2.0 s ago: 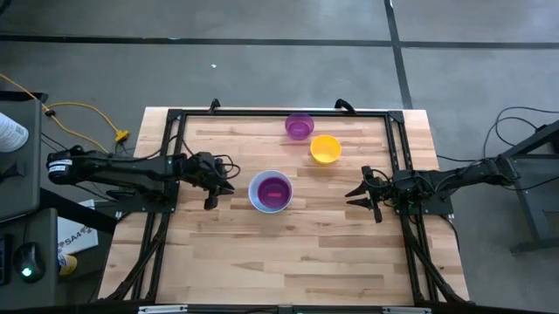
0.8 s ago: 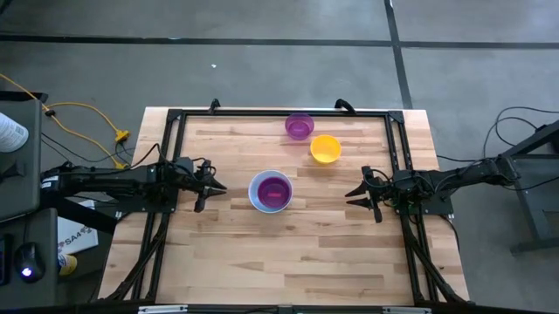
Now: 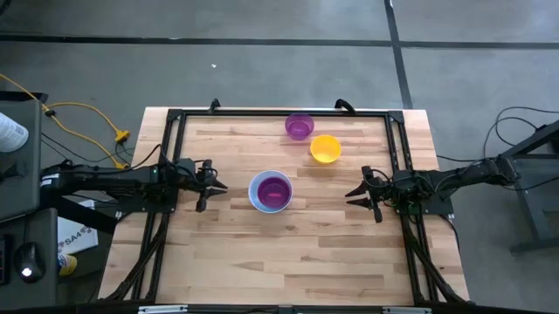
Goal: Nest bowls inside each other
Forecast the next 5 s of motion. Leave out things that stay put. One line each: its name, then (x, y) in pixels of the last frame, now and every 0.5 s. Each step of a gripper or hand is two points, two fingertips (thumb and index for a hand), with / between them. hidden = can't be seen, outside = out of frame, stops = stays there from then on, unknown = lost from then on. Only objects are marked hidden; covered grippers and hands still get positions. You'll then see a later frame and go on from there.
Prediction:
robot's right gripper: (346, 202)/(345, 197) (346, 202)/(345, 197) (346, 202)/(345, 197) (346, 202)/(345, 197) (346, 202)/(345, 197) (346, 202)/(345, 197) (344, 194)/(344, 189) (338, 172)/(339, 167) (316, 159)/(316, 154) (305, 145)/(305, 140) (303, 140)/(304, 135)

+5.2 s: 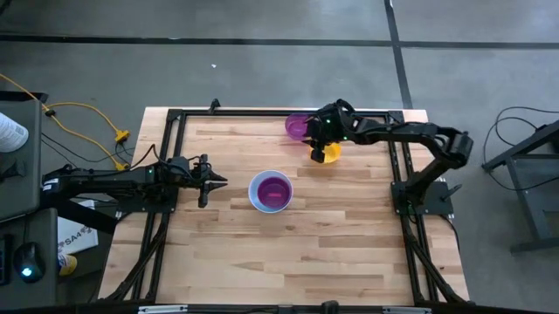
hand on the left: outside outside outside outside (320, 312)/(330, 312) (306, 312)/(314, 308) (306, 312)/(311, 305) (306, 311)/(310, 301) stops
hand on the right: outside outside (340, 312)/(339, 306) (344, 312)/(342, 305) (341, 312)/(339, 305) (334, 312)/(327, 300) stops
robot's right gripper: (301, 141)/(302, 137) (296, 136)/(297, 132) (304, 129)/(305, 124) (307, 133)/(308, 129) (306, 134)/(306, 129) (301, 137)/(300, 132) stops

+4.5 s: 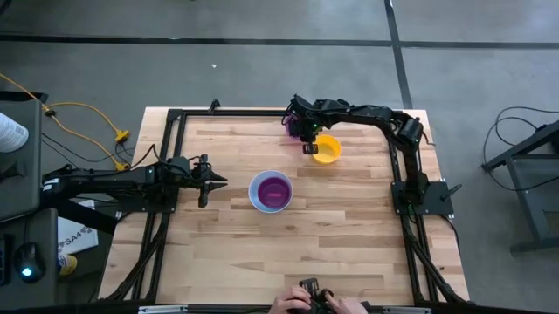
translucent purple bowl: (300, 126) (299, 126) (296, 128) (290, 132) (286, 138) (283, 152) (279, 169) (275, 179) (271, 185) stops
hand on the left: (307, 309)/(311, 297) (307, 311)/(310, 300) (297, 312)/(302, 306) (283, 312)/(289, 312) outside outside outside outside outside outside outside
hand on the right: (333, 310)/(326, 293) (332, 311)/(325, 296) (327, 312)/(321, 302) (321, 312)/(315, 309) outside outside outside outside outside outside outside
robot's right gripper: (301, 137)/(301, 136) (301, 137)/(301, 136) (298, 137)/(298, 137) (292, 141)/(292, 141) (290, 149)/(290, 149) (288, 161)/(288, 161) (285, 183)/(285, 183) (283, 194)/(283, 194) (278, 200)/(278, 200) (278, 203)/(278, 203) (276, 204)/(276, 204)

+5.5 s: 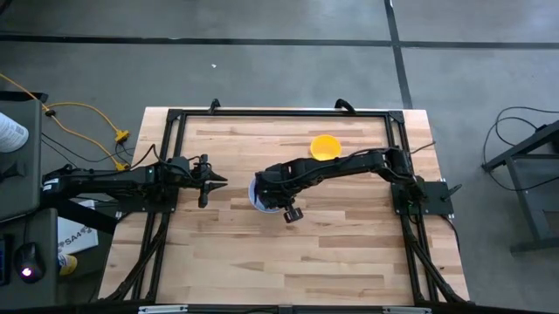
robot's right gripper: (277, 201)/(277, 201) (277, 200)/(277, 200) (277, 202)/(277, 201) (278, 206)/(277, 205) (277, 206)/(276, 204) (279, 189)/(279, 187) (286, 174)/(286, 172) (299, 162)/(299, 160) (310, 159)/(311, 157) (309, 158)/(311, 157) (310, 152)/(311, 151)

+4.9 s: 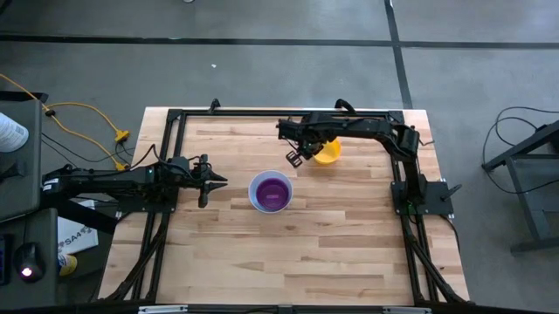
yellow bowl: (326, 149) (326, 149) (326, 149) (326, 149) (326, 149) (325, 150) (325, 151) (325, 151) (325, 151) (321, 150) (311, 148)
robot's right gripper: (309, 153)/(311, 152) (313, 155)/(315, 153) (314, 155)/(316, 154) (314, 156)/(316, 155) (313, 157)/(314, 156) (314, 160)/(315, 159) (314, 161)/(315, 160) (314, 160)/(314, 160) (314, 160)/(314, 160) (313, 158)/(313, 158) (301, 160)/(301, 160)

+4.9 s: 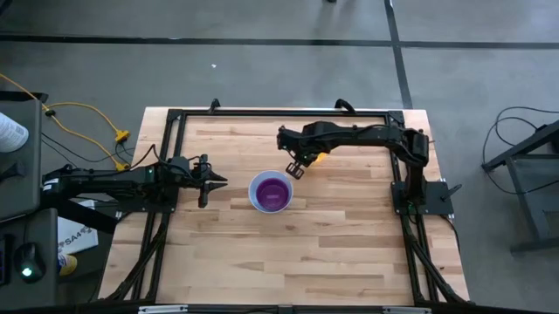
yellow bowl: (314, 147) (299, 151) (289, 163) (279, 186) (276, 187) (273, 189) (269, 191) stops
robot's right gripper: (303, 158)/(303, 158) (294, 168)/(294, 168) (289, 181)/(289, 181) (290, 199)/(290, 199) (284, 201)/(284, 201) (286, 199)/(286, 199) (284, 201)/(284, 201) (282, 200)/(282, 200) stops

